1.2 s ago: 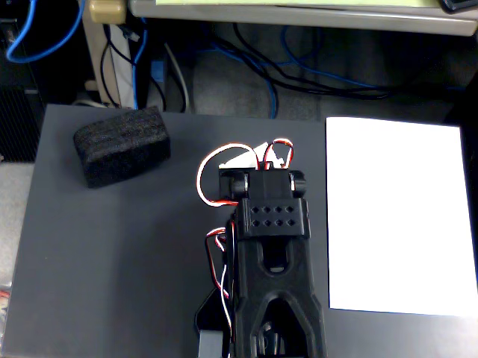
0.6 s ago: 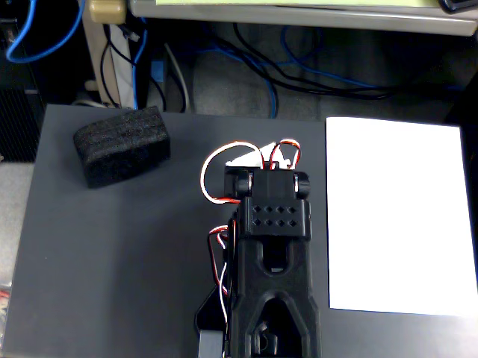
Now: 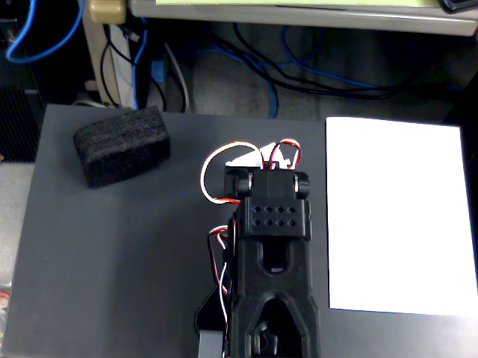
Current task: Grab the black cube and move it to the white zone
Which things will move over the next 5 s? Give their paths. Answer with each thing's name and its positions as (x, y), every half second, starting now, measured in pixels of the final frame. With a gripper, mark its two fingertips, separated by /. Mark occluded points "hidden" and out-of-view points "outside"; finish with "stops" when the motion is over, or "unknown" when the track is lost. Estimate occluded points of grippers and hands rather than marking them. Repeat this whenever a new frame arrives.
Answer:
black foam block: (122, 147) (122, 147) (122, 147) (122, 147) (122, 147) (122, 147) (114, 145) (102, 142) hidden hidden hidden
robot gripper: (269, 160)/(275, 157) (269, 134)/(277, 129) (231, 101)/(245, 89) (138, 141)/(167, 103) (154, 159)/(167, 106) (150, 177)/(156, 119) (145, 174)/(146, 119) (142, 166)/(136, 116) (202, 151)/(190, 107) (278, 134)/(260, 96) (354, 117)/(330, 86)

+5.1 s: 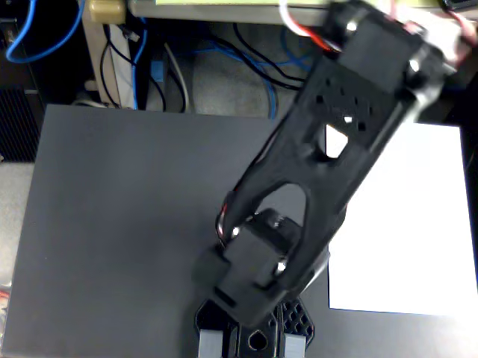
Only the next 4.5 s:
black foam block: hidden hidden hidden (409, 145) (406, 148) (403, 152) (427, 176) (433, 181) stops
robot gripper: (370, 114)/(344, 84) (387, 147)/(360, 116) (402, 167)/(376, 133) (416, 166)/(393, 128) (416, 168)/(395, 129) (414, 172)/(393, 133) (429, 192)/(393, 133) (378, 132)/(353, 95) (333, 135)/(318, 112) (302, 153)/(294, 138)

